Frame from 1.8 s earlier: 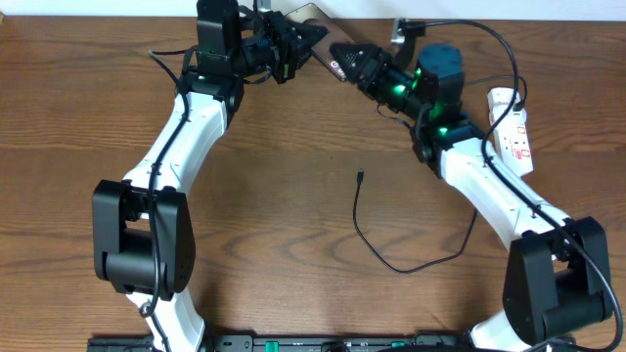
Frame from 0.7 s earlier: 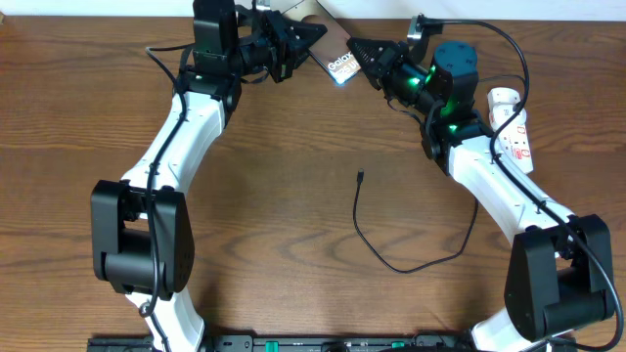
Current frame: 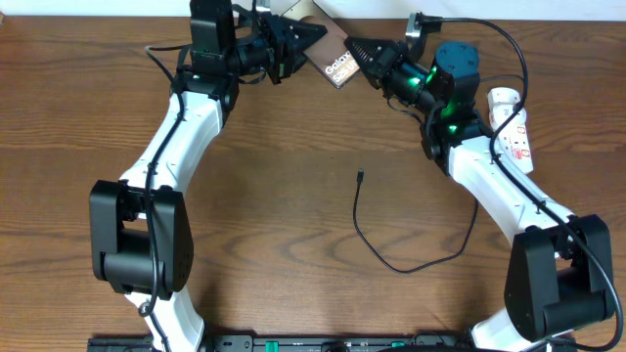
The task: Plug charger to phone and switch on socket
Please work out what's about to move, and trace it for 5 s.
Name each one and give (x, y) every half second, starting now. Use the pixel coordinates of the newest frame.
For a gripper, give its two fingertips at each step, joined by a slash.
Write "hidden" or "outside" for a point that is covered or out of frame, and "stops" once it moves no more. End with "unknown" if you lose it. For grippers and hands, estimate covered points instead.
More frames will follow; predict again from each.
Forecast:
Galaxy smartphone: (321, 40) (320, 34) (311, 36) (308, 37) (304, 40) (297, 44) (285, 57) (263, 62) (254, 64) (261, 66) (263, 66)
robot's left gripper: (323, 38)/(325, 31) (326, 22)/(327, 16) (323, 16)/(324, 10) (323, 14)/(324, 13) (328, 19)/(328, 18) (307, 31)/(307, 30) (288, 44)/(289, 43) (275, 49)/(276, 48) (275, 55)/(275, 53) stops
robot's right gripper: (348, 44)/(348, 45) (346, 40)/(346, 40) (332, 45)/(332, 46) (325, 49)/(325, 49) (323, 55)/(327, 60) (353, 70)/(362, 79) (363, 125)/(379, 133) (359, 126)/(377, 128) (347, 146)/(361, 146) (351, 161)/(362, 162) (355, 172)/(364, 173)

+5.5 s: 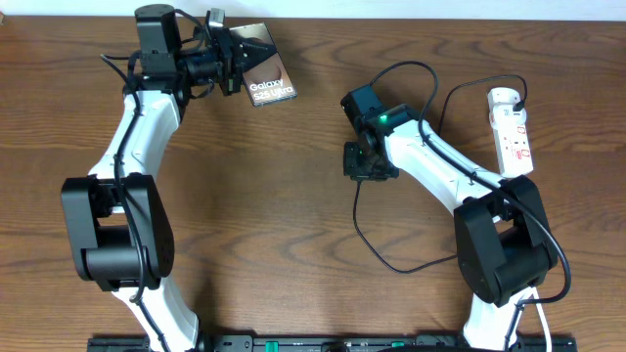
robot's right gripper: (356, 173)/(366, 173) (360, 178)/(369, 178) (360, 180)/(370, 181) (361, 182)/(371, 182) (361, 183)/(372, 183) (361, 181)/(370, 182) (359, 179)/(368, 181) (359, 184)/(368, 186) (356, 181)/(365, 183) (358, 179)/(358, 179) (356, 173)/(356, 173)

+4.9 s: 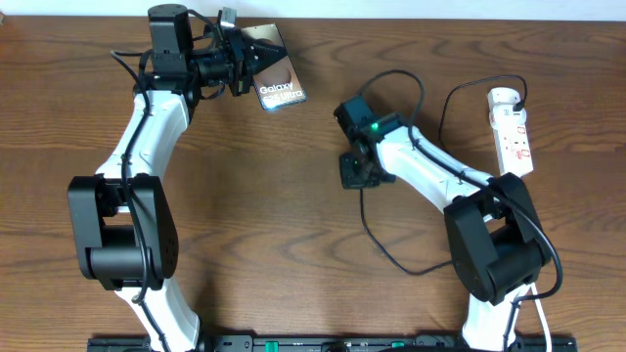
robot's right gripper: (359, 181)/(359, 181) (365, 171)/(365, 171) (362, 174)/(375, 172) (371, 174)/(381, 175) (371, 170)/(371, 170) (367, 176)/(367, 176) (374, 169)/(374, 169) (367, 176)/(367, 176) (366, 181)/(368, 180) (365, 188)/(372, 186) (364, 193)/(377, 192)

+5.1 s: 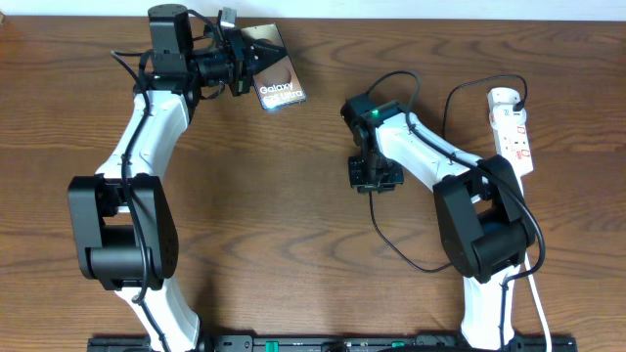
Galaxy smartphone: (273, 66) (273, 66) (273, 66) (273, 66) (273, 64) (275, 58) (281, 49) (281, 47) (282, 46) (284, 49) (291, 51)
black charger cable: (443, 184) (441, 182) (438, 181) (435, 177) (429, 163) (416, 157) (410, 153) (404, 153) stops
robot's left gripper: (284, 54)/(284, 53) (284, 54)/(284, 53) (284, 54)/(284, 53) (284, 54)/(284, 53) (285, 49)/(285, 48) (293, 48)/(293, 47) (297, 34)/(297, 34) (297, 32)/(297, 31) (298, 31)/(298, 30) (300, 36)/(300, 35) (308, 38)/(308, 37)
robot's right gripper: (364, 192)/(376, 191) (368, 187)/(368, 187) (363, 183)/(363, 183) (350, 176)/(350, 176) (349, 137)/(349, 137) (329, 126)/(329, 126) (321, 121)/(321, 121) (311, 120)/(311, 120) (304, 121)/(304, 121) stops

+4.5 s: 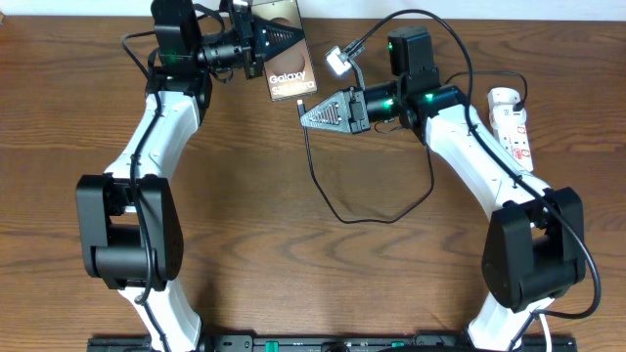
robot's right gripper: (304, 120)/(304, 120) (304, 120)/(304, 120) (304, 120)/(304, 120) (307, 118)/(307, 118) (307, 117)/(307, 117) (307, 117)/(307, 117) (306, 113)/(306, 113) (306, 112)/(306, 112) (305, 109)/(305, 109) stops

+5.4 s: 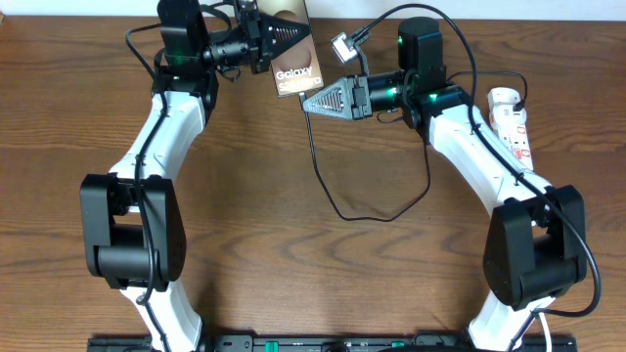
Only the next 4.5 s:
Galaxy smartphone: (291, 42) (292, 39) (293, 39) (298, 43) (304, 48) (301, 47) (297, 45) stops
robot's left gripper: (308, 32)/(308, 31) (309, 35)/(309, 34) (310, 36)/(310, 35) (310, 37)/(310, 36) (321, 47)/(321, 47) (316, 46)/(316, 45) (312, 43)/(312, 42) stops
robot's right gripper: (307, 104)/(307, 104) (309, 102)/(309, 102) (309, 102)/(309, 102) (309, 103)/(309, 102) (310, 104)/(311, 103) (310, 105)/(311, 104) (300, 118)/(301, 117) (300, 119)/(301, 118) (302, 118)/(302, 118) (303, 112)/(303, 112)

